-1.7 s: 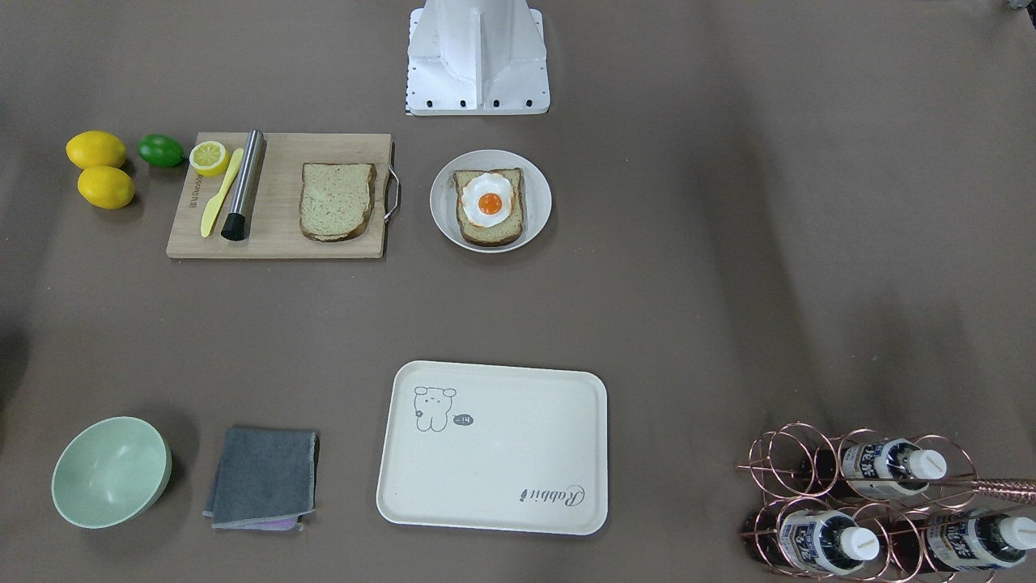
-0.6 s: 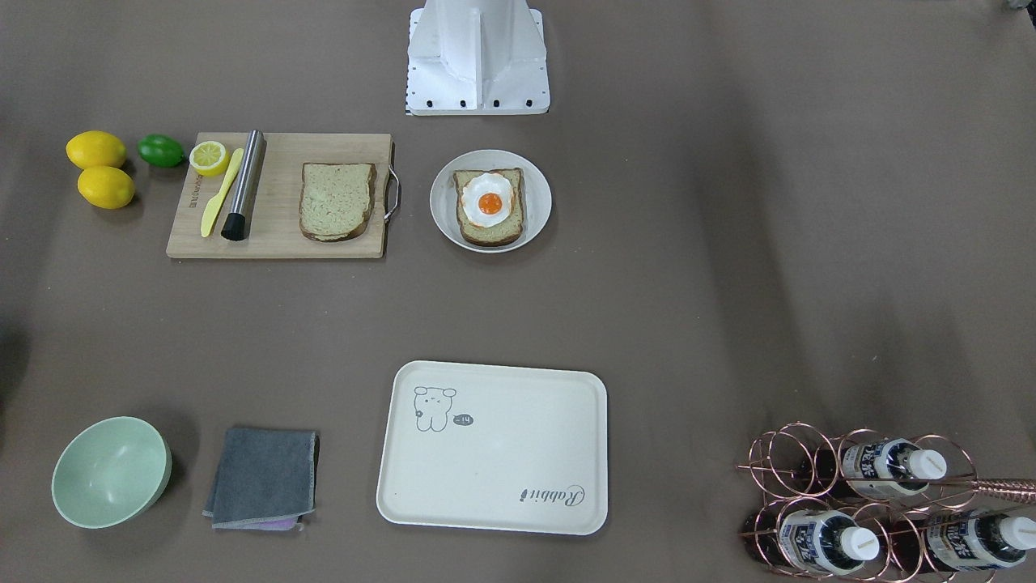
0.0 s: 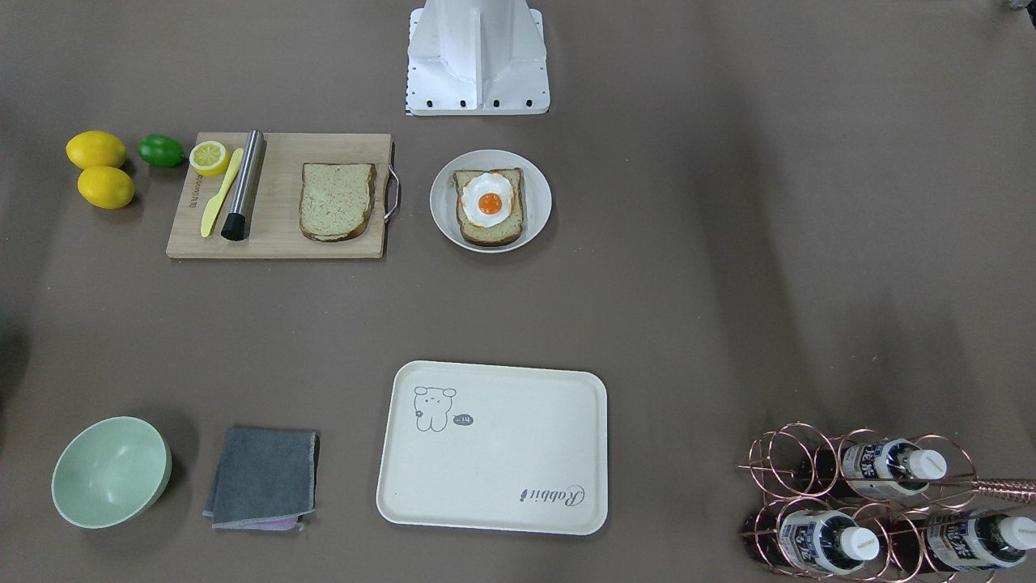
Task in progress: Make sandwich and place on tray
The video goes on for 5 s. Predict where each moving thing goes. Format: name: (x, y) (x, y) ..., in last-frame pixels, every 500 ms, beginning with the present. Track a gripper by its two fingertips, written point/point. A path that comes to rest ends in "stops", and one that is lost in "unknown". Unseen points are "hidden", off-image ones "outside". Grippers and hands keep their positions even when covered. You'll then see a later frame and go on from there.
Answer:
robot's left gripper: outside outside outside outside outside outside outside/(1028, 210) (1004, 259)/(942, 225) (867, 241)/(808, 209) (734, 233)/(677, 205) (672, 223)/(617, 195)
robot's right gripper: outside outside outside outside outside outside outside outside (34, 231)/outside (188, 247)/(124, 246) (286, 230)/(231, 226)

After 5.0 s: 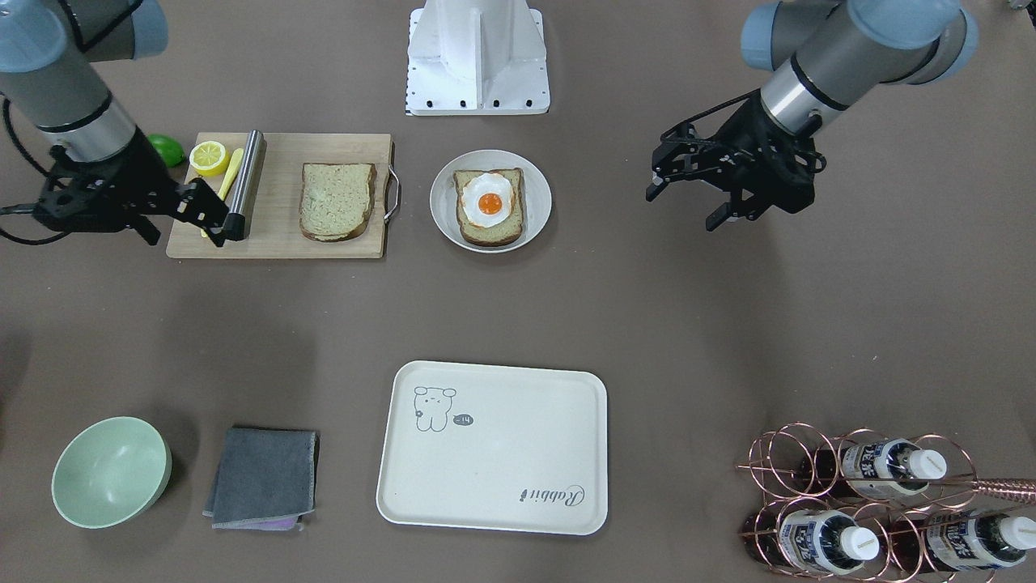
plain bread slice: (337, 201) (337, 201) (337, 201) (337, 201) (338, 201) (339, 200) (340, 199) (344, 196) (350, 190) (396, 186) (449, 183)
robot's right gripper: (284, 230)/(229, 227) (313, 220)/(268, 216) (313, 219)/(287, 217) (309, 218)/(294, 218) (314, 217)/(294, 217) (308, 218)/(305, 218) (306, 217)/(303, 217) (291, 211)/(288, 211) (318, 203)/(316, 203) (384, 192)/(382, 192) (443, 185)/(440, 185)

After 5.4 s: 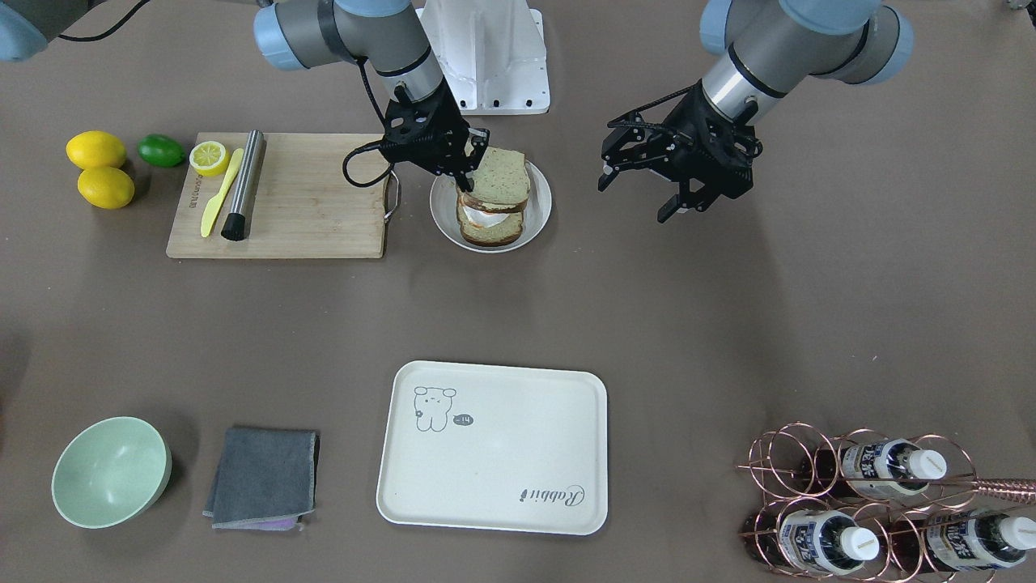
robot's left gripper: (658, 219)/(603, 189) (656, 222)/(601, 192) (651, 226)/(597, 196) (651, 227)/(595, 197) (650, 226)/(595, 197) (642, 223)/(587, 193) (608, 218)/(555, 182) (623, 223)/(571, 195) (601, 219)/(549, 198) (588, 210)/(537, 193) (572, 201)/(529, 188)
robot's right gripper: (470, 189)/(468, 190) (475, 209)/(473, 209) (464, 215)/(462, 215) (464, 212)/(462, 212) (475, 207)/(454, 210) (452, 220)/(398, 224) (372, 256)/(312, 255) (227, 280)/(160, 283) outside outside outside

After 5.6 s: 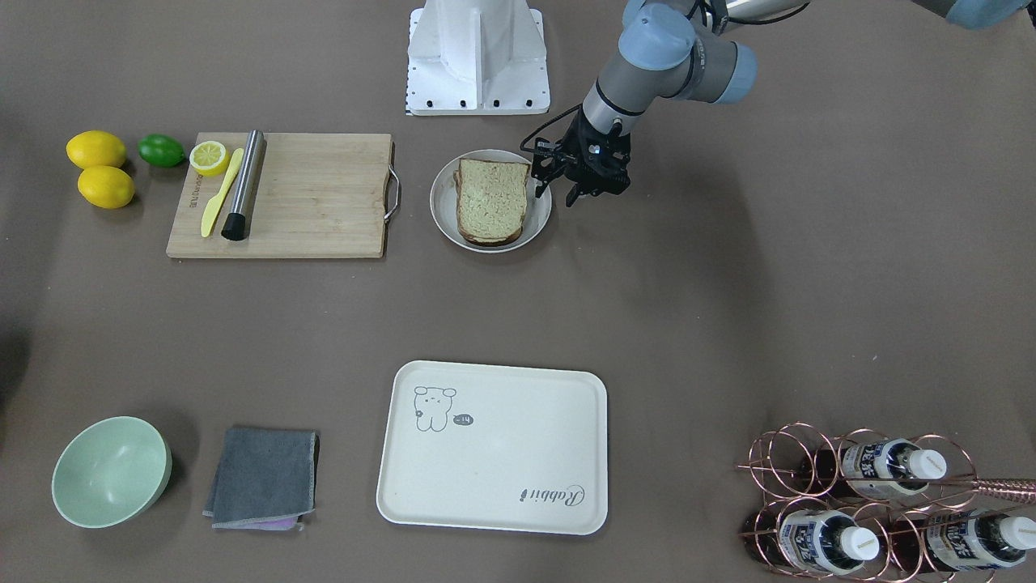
plain bread slice: (492, 199) (492, 199) (492, 199) (491, 200) (489, 204) (486, 208) (489, 268) (492, 336) (496, 400) (498, 444) (489, 447)
round white plate: (490, 201) (490, 201) (490, 201) (490, 203) (488, 210) (486, 218) (491, 277) (497, 344) (503, 407) (505, 452) (497, 453)
bread slice with fried egg: (489, 206) (489, 206) (489, 206) (488, 208) (485, 215) (483, 222) (488, 281) (494, 348) (499, 411) (501, 454) (492, 455)
robot's left gripper: (569, 208)/(546, 201) (563, 208)/(541, 200) (556, 205)/(540, 199) (546, 203)/(534, 199) (540, 204)/(538, 204) (546, 223)/(545, 222) (570, 289)/(569, 289) (574, 370)/(572, 370) (574, 432)/(572, 431) (576, 450)/(573, 450) (586, 458)/(550, 452)

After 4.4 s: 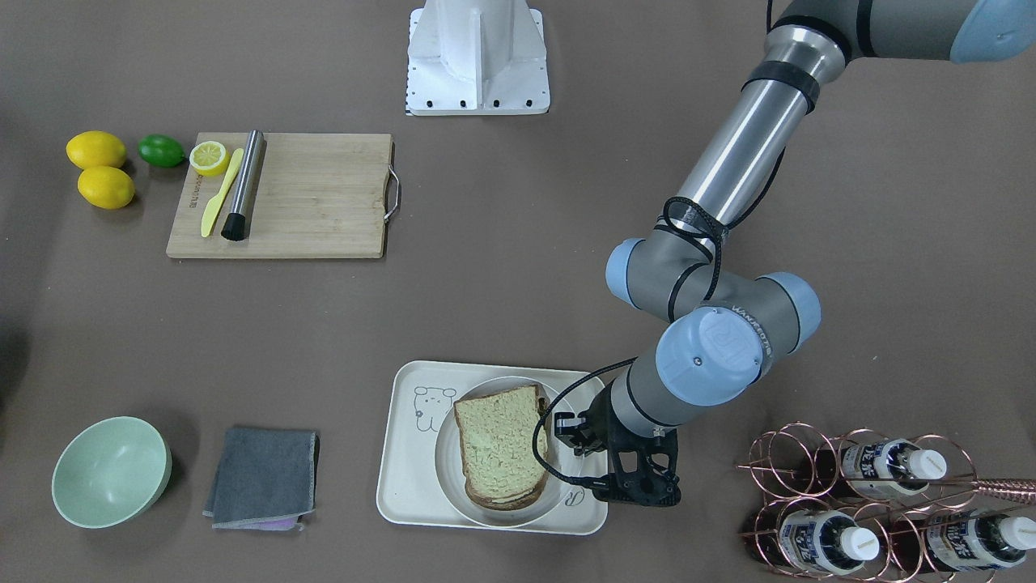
robot's left gripper: (579, 450)/(577, 449) (578, 455)/(556, 452) (619, 438)/(557, 424) (667, 330)/(606, 312) (809, 253)/(749, 234) (1011, 241)/(944, 215) outside outside outside outside outside

